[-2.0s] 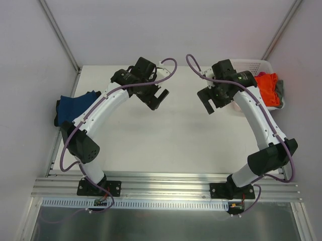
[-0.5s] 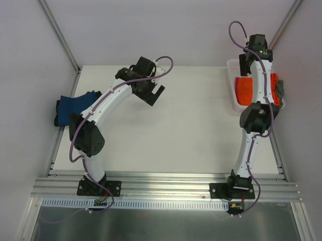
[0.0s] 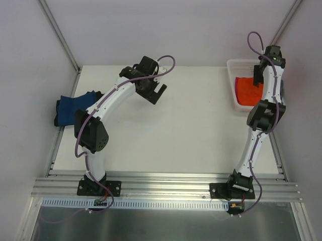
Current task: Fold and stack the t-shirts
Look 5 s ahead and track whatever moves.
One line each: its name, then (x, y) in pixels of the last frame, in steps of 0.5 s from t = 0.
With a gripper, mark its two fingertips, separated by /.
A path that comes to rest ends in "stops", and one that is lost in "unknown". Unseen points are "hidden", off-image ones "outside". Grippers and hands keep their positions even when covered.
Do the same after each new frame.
orange t-shirt: (258, 90) (258, 90) (256, 88) (237, 92) (185, 127) (163, 144) (163, 144) (164, 142) (165, 138) (173, 130) (191, 117)
robot's left gripper: (140, 92)/(155, 102) (141, 93)/(155, 103) (141, 93)/(156, 103) (105, 69)/(123, 72) (93, 66)/(112, 66) (93, 69)/(112, 69) (93, 73)/(112, 73) (96, 79)/(115, 78) (99, 79)/(117, 78) (101, 76)/(118, 75) (106, 74)/(122, 72)
robot's right gripper: (259, 87)/(274, 87) (263, 93)/(272, 93) (264, 93)/(264, 93) (207, 55)/(207, 55) (190, 77)/(198, 73) (186, 88)/(197, 85) (169, 118)/(178, 113) (162, 120)/(170, 111) (170, 116)/(170, 116) (188, 72)/(189, 72) (190, 104)/(197, 94)

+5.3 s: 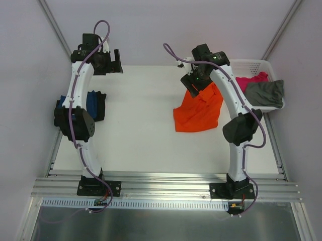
orange t-shirt: (201, 108) (201, 108) (201, 108) (203, 106) (193, 106) (171, 123) (195, 120) (220, 117) (197, 110) (178, 106) (187, 116)
robot's left gripper: (106, 74)/(122, 72) (106, 77)/(123, 75) (106, 77)/(123, 75) (106, 78)/(123, 76) (98, 74)/(115, 72) (93, 69)/(111, 66) (91, 67)/(110, 64) (84, 71)/(100, 65) (84, 71)/(100, 65) (84, 72)/(100, 66) (86, 74)/(102, 68)
robot's right gripper: (193, 98)/(201, 90) (202, 111)/(210, 105) (209, 105)/(218, 99) (217, 105)/(217, 105) (195, 84)/(195, 84) (197, 111)/(197, 111) (222, 126)/(222, 126) (244, 89)/(244, 89) (189, 79)/(189, 79) (217, 78)/(217, 78) (209, 90)/(209, 90)

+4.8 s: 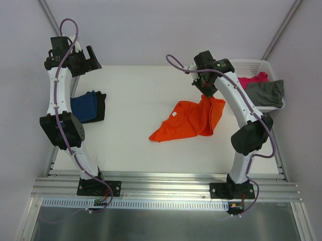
orange t-shirt: (191, 119) (179, 111) (146, 110) (183, 106) (202, 109) (202, 109) (202, 109) (202, 109) (202, 109) (202, 108) (190, 102)
robot's left gripper: (85, 72)/(101, 67) (83, 74)/(99, 68) (76, 73)/(94, 67) (75, 73)/(93, 67) (75, 73)/(93, 67) (75, 79)/(94, 73) (75, 83)/(93, 77) stops
robot's right gripper: (210, 96)/(210, 96) (182, 82)/(182, 82) (153, 78)/(153, 78) (220, 94)/(220, 94) (181, 103)/(191, 90) (165, 109)/(172, 99) (154, 105)/(161, 95) (158, 110)/(164, 103) (160, 110)/(164, 105) (164, 107)/(164, 107) (160, 82)/(160, 82)

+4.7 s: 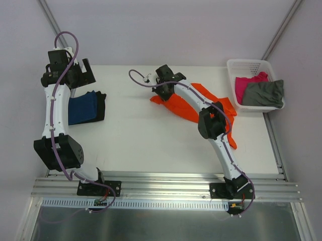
orange t-shirt: (201, 107) (180, 97) (168, 96) (167, 99) (167, 99) (167, 99) (167, 99) (167, 99) (167, 99) (167, 96) (163, 99)
robot's left gripper: (76, 85)/(94, 80) (80, 84)/(97, 78) (81, 82)/(98, 76) (80, 82)/(98, 76) (79, 82)/(97, 77) (79, 82)/(97, 77) (80, 82)/(98, 78) (80, 82)/(99, 78) (83, 81)/(101, 78) (106, 84)/(122, 84) (105, 82)/(122, 82)
robot's right gripper: (163, 100)/(163, 100) (192, 44)/(192, 44) (200, 96)/(212, 90) (204, 85)/(213, 81) (208, 84)/(218, 80) (213, 83)/(220, 81) (210, 87)/(216, 85) (211, 87)/(215, 86) (213, 85)/(213, 85) (214, 58)/(214, 58) (189, 70)/(189, 70)

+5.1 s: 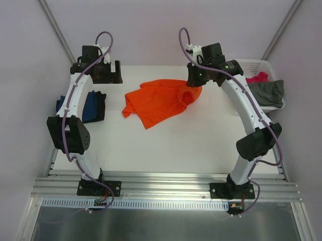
orange t-shirt: (161, 100) (162, 100) (167, 95) (168, 96) (168, 96) (168, 95) (169, 94) (170, 93) (173, 94) (177, 94) (183, 105)
robot's left gripper: (105, 82)/(122, 82) (107, 85)/(122, 86) (131, 111)/(141, 111) (141, 129)/(149, 123) (144, 129)/(151, 124) (145, 130)/(152, 126) (149, 128)/(149, 127) (142, 111)/(142, 111) (123, 78)/(124, 78) (99, 63)/(100, 63) (99, 57)/(100, 57)
robot's right gripper: (187, 85)/(187, 85) (181, 81)/(181, 81) (205, 62)/(205, 62) (201, 65)/(201, 65) (201, 64)/(201, 64) (202, 63)/(202, 63) (203, 62)/(203, 62) (206, 59)/(206, 59) (230, 42)/(230, 42) (254, 59)/(254, 59) (271, 62)/(271, 62)

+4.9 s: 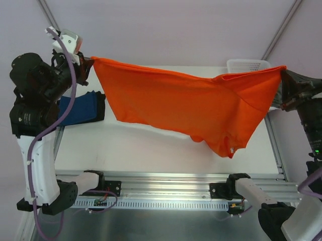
orange t-shirt: (186, 102) (175, 111) (168, 112) (168, 108) (168, 111) (167, 111) (167, 113) stops
robot's left gripper: (93, 58)/(93, 58) (112, 65)/(113, 65) (122, 73)/(123, 73) (123, 78)/(123, 78) (120, 87)/(121, 87) (116, 81)/(116, 81) (116, 84)/(117, 84) (117, 86)/(117, 86) (118, 91)/(118, 91) (111, 83)/(125, 84) (114, 94)/(127, 94)
robot's right gripper: (283, 68)/(283, 68) (231, 59)/(231, 59) (215, 69)/(215, 69) (212, 74)/(212, 74) (208, 82)/(208, 82) (212, 85)/(212, 85) (211, 90)/(211, 90) (209, 97)/(209, 97) (208, 100)/(209, 99) (206, 96)/(213, 95) (191, 103)/(198, 102)

